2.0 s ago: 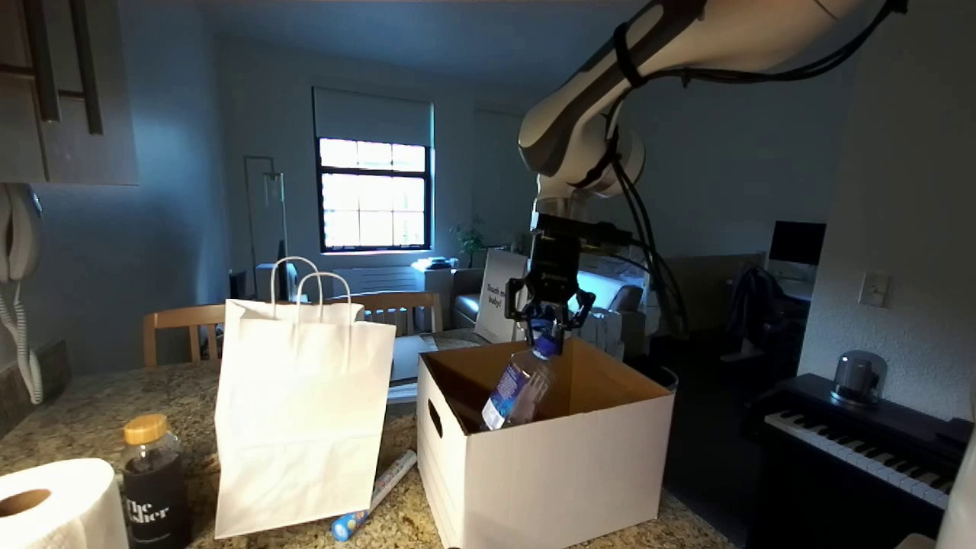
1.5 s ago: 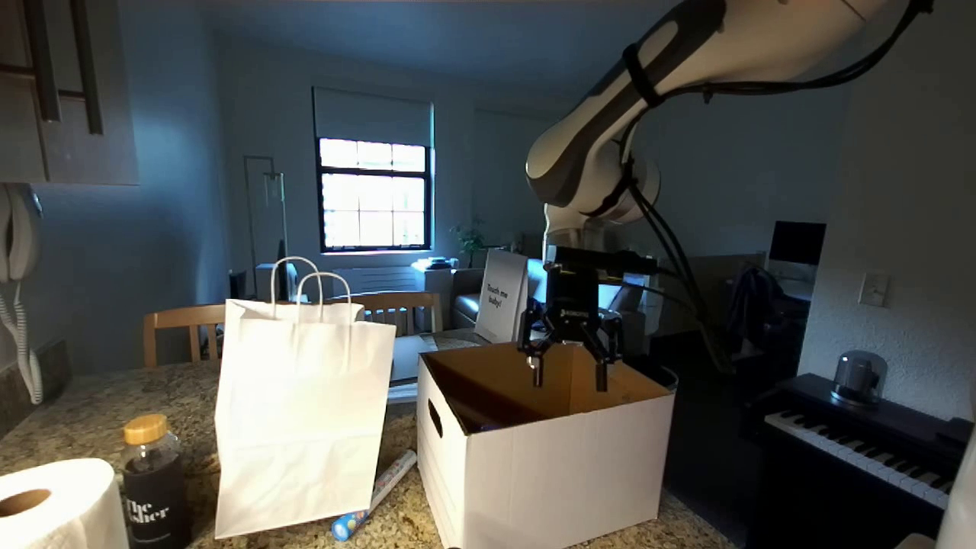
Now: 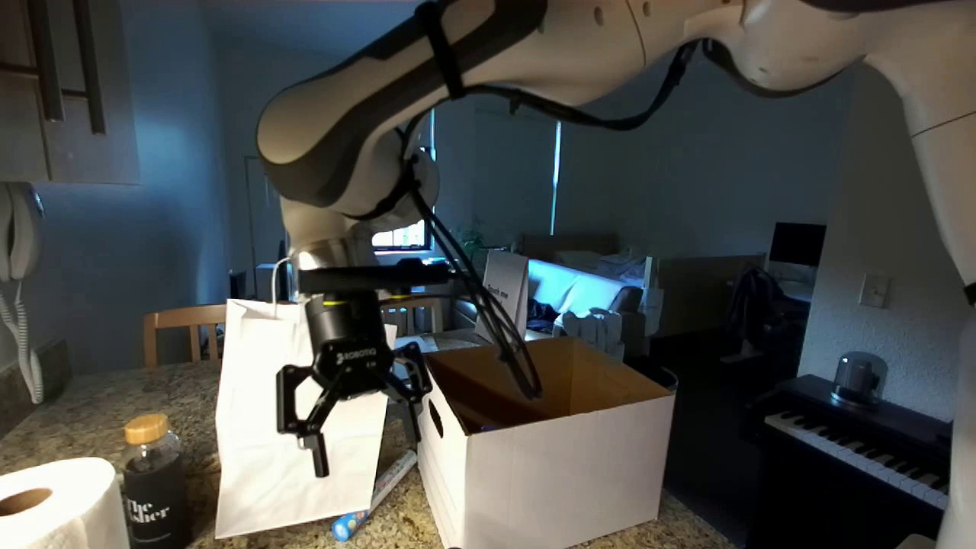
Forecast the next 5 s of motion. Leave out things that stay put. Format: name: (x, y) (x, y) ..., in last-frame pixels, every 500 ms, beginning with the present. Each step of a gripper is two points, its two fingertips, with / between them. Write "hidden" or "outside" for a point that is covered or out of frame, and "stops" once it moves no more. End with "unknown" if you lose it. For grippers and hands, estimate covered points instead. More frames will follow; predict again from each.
gripper: (413, 441)/(330, 472) (382, 521)/(286, 546) (433, 530)/(338, 540) (474, 507)/(382, 508) (489, 529)/(399, 513) (484, 530)/(402, 503) (482, 544)/(407, 514) (474, 547)/(415, 519) (462, 546)/(409, 517) (445, 541)/(407, 513) outside/(398, 532)

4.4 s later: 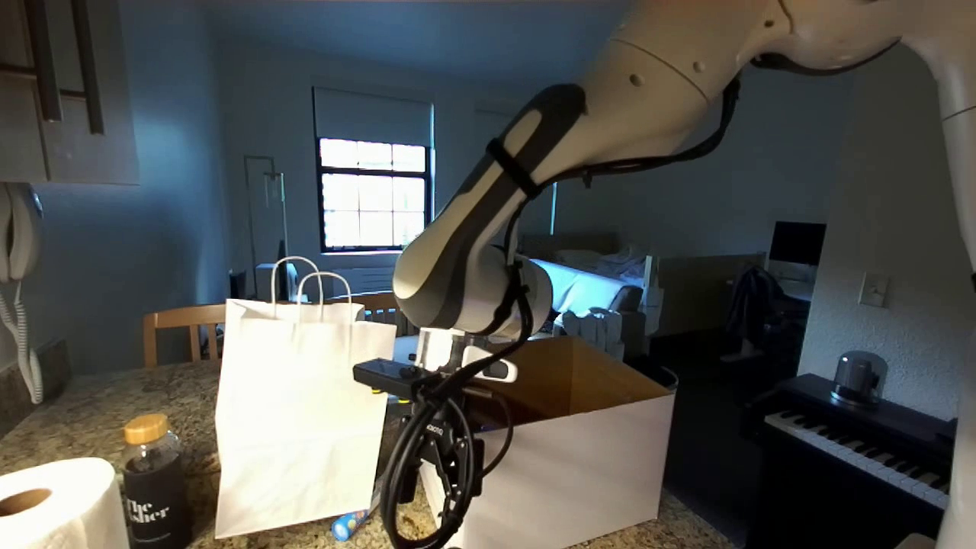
gripper: (447, 532)/(407, 503) outside/(399, 534) outside/(407, 528) outside/(421, 529) outside/(424, 536) outside/(429, 525) outside/(434, 530) outside/(437, 543) outside outside outside

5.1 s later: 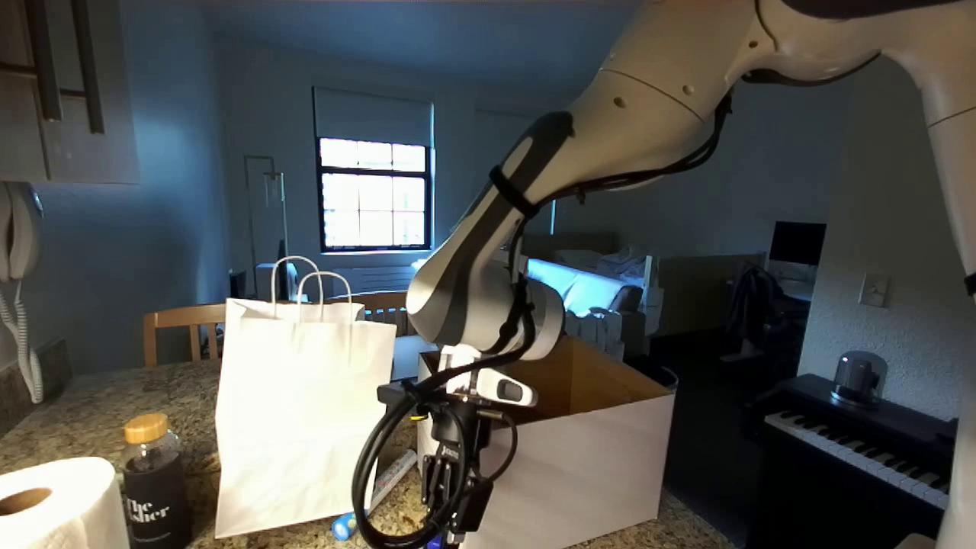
clear plastic bottle with blue cap: (442, 547) (438, 547) (448, 492) (467, 359) (526, 310) (581, 324) (600, 359) (597, 383) (588, 397) (587, 400) hidden
gripper: outside (441, 527)/(427, 513) (454, 448)/(435, 440) (480, 302)/(466, 298) (543, 262)/(531, 259) (593, 285)/(582, 283) (609, 325)/(600, 323) (604, 350)/(597, 348) (590, 369)/(584, 365) (596, 372)/(586, 365) (599, 353)/(585, 343)

